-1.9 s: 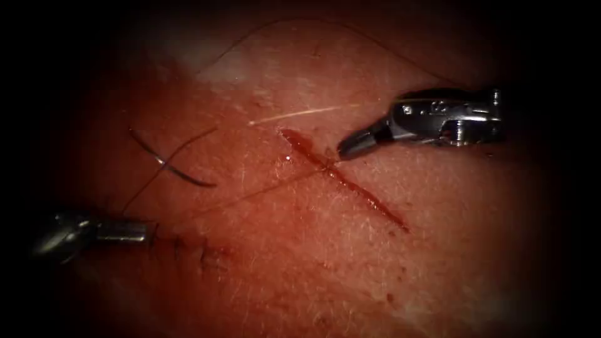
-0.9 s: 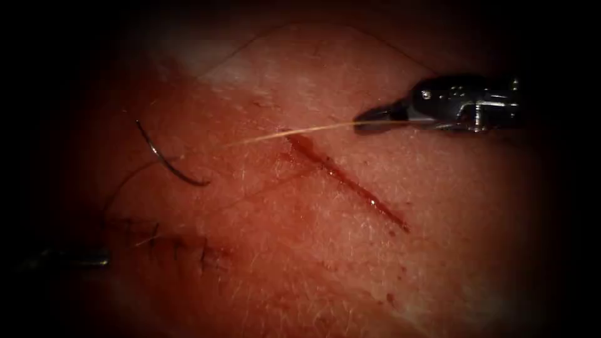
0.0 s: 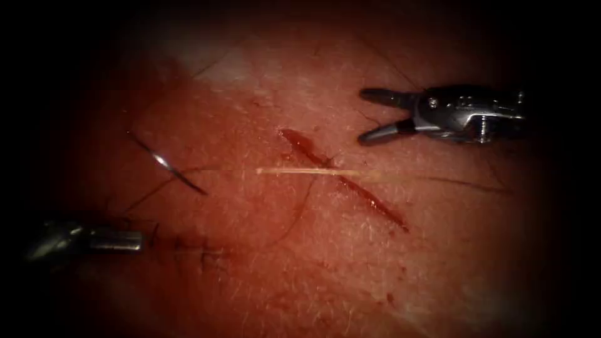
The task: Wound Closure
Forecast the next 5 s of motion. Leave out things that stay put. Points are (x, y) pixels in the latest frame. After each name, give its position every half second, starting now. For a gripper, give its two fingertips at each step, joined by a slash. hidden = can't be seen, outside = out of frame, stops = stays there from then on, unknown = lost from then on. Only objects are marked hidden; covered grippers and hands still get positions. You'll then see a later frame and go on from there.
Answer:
curved suture needle: (166, 165) (180, 175) (192, 171) (255, 172) (253, 174) (253, 180) (254, 182) (254, 179) (254, 181) (260, 190) (288, 107)
thin suture thread: (310, 171) (300, 90) (309, 66) (312, 75) (344, 119) (368, 136) (376, 133) (376, 137) (376, 144) (373, 140) (368, 123)
left gripper: (143, 238)/(143, 245) (245, 175)/(243, 183) (308, 116)/(306, 124) (303, 117)/(301, 125) (311, 115)/(309, 124) (308, 134)/(306, 142) (278, 160)/(276, 167) (258, 172)/(256, 179) (251, 175)/(249, 183) stops
right gripper: (360, 93)/(359, 141) (383, 118)/(362, 157) (378, 99)/(360, 135) outside (406, 98)/(384, 135) (424, 100)/(403, 143) (384, 104)/(365, 153) (329, 118)/(322, 141) (316, 105)/(307, 137) (306, 119)/(300, 143) outside

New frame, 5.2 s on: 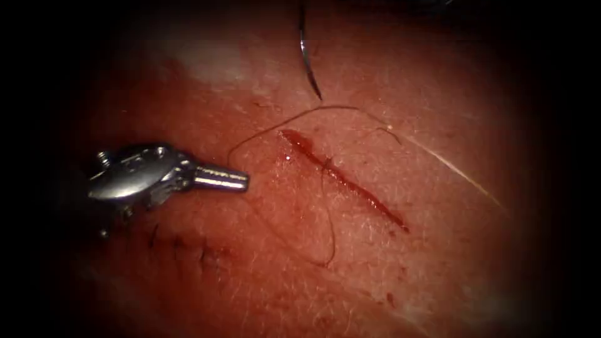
curved suture needle: (304, 49) (301, 16) (298, 26) (294, 36) (291, 40) (288, 45) (285, 61) (282, 70) stops
thin suture thread: (366, 115) (371, 115) (367, 89) (363, 62) (353, 52) (345, 52) (354, 54) (367, 63) (371, 70) stops
left gripper: (249, 179)/(247, 187) (251, 180)/(249, 188) (278, 151)/(276, 158) (306, 121)/(304, 128) (293, 115)/(291, 121) (287, 116)/(285, 123) (324, 108)/(322, 115) (347, 113)/(345, 120) (341, 129)/(339, 136) (324, 142)/(322, 149) (319, 146)/(318, 153)
right gripper: outside outside outside (292, 149)/(266, 229) (333, 160)/(309, 231) (332, 161)/(314, 209) (301, 165)/(294, 185) (291, 172)/(287, 180) (307, 154)/(288, 174) (328, 138)/(295, 167) (340, 141)/(312, 156)

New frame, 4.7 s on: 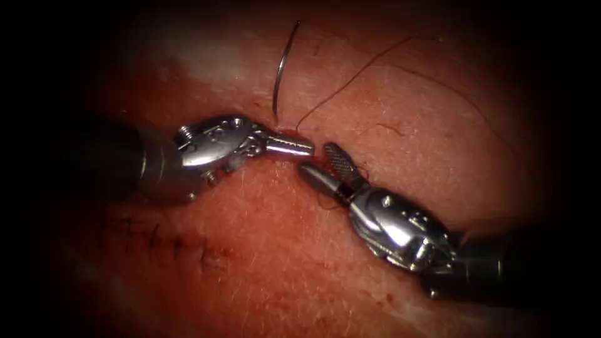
thin suture thread: (371, 66) (375, 68) (379, 70) (386, 70) (393, 73) (396, 75) stops
left gripper: (315, 146)/(313, 153) (323, 146)/(321, 153) (331, 145)/(329, 152) (341, 141)/(340, 148) (349, 139)/(347, 146) (349, 141)/(347, 148) (346, 143)/(344, 150) (346, 144)/(344, 152) (350, 143)/(348, 150) stops
right gripper: (328, 145)/(300, 166) (348, 139)/(320, 150) (368, 133)/(340, 134) (380, 132)/(355, 129) (392, 134)/(371, 129) (394, 133)/(378, 128) (394, 130)/(382, 128) (395, 129)/(385, 127) (405, 130)/(382, 121) (403, 123)/(382, 115) (386, 118)/(379, 117)

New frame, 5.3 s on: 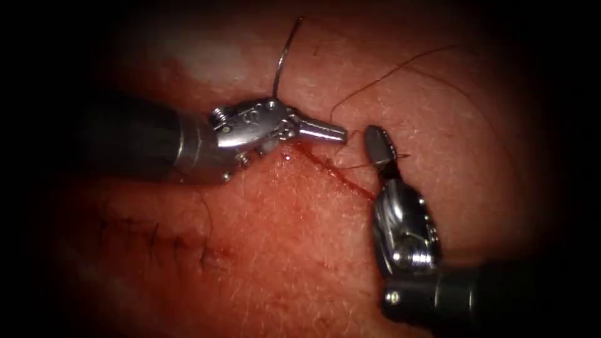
thin suture thread: (396, 69) (386, 68) (376, 66) (351, 76) (348, 79) (345, 84) (343, 84) (315, 94) (314, 96) (321, 100) (325, 105)
left gripper: (347, 133)/(345, 140) (353, 84)/(352, 91) (360, 36)/(359, 41) (363, 14)/(362, 20) outside outside outside outside outside outside outside
right gripper: (376, 127)/(369, 127) (350, 145)/(343, 145) (324, 162)/(316, 163) (319, 182)/(312, 185) (311, 203)/(303, 206) (302, 223)/(295, 226) (299, 230)/(291, 233) (314, 223)/(275, 247) (342, 201)/(302, 235) (331, 161)/(294, 202) (330, 137)/(293, 176)

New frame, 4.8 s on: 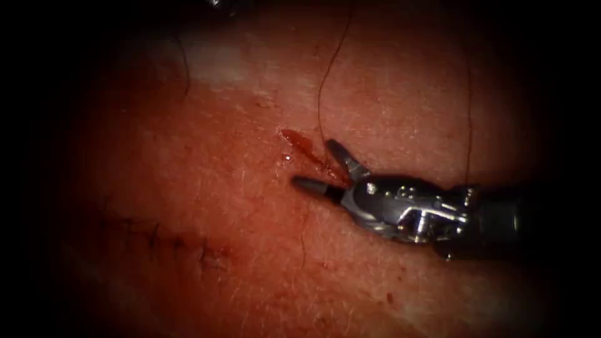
thin suture thread: (324, 103) (327, 107) (331, 109) (334, 111) (338, 113) (338, 113) (360, 103) (374, 108) (383, 110) (390, 111) (388, 113)
left gripper: outside outside outside outside (384, 14)/(382, 23) (385, 23)/(383, 31) (393, 17)/(391, 25) (403, 72)/(405, 94) (336, 185)/(338, 237) (308, 255)/(312, 320) (290, 242)/(299, 295)
right gripper: (329, 141)/(292, 180) (331, 131)/(295, 170) (326, 123)/(291, 161) (316, 115)/(281, 152) (306, 107)/(271, 143) (291, 108)/(286, 115) (386, 131)/(349, 167) (416, 157)/(381, 194) (410, 188)/(372, 231) (402, 209)/(363, 254) (391, 213)/(352, 259)

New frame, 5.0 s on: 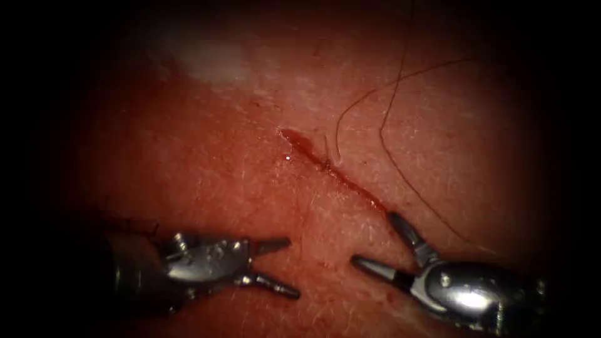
thin suture thread: (388, 113) (387, 115) (387, 115) (391, 112) (397, 105) (399, 98) (400, 98) (399, 102) (398, 107) (397, 111) (396, 114)
left gripper: (290, 242)/(299, 295) (298, 238)/(321, 269) (299, 234)/(308, 249) (302, 227)/(302, 232) (305, 216)/(305, 221) (312, 222)/(312, 226) (313, 223)/(313, 227) (254, 194)/(254, 199) (196, 165)/(196, 170) (137, 124)/(153, 156) (115, 101)/(140, 154)
right gripper: (391, 213)/(352, 259) (380, 221)/(341, 268) (370, 223)/(333, 271) (351, 209)/(320, 258) (320, 172)/(302, 223) (294, 146)/(285, 193) (285, 143)/(276, 188) (309, 165)/(298, 212) (334, 187)/(320, 237) (345, 204)/(329, 255) (350, 213)/(333, 264)

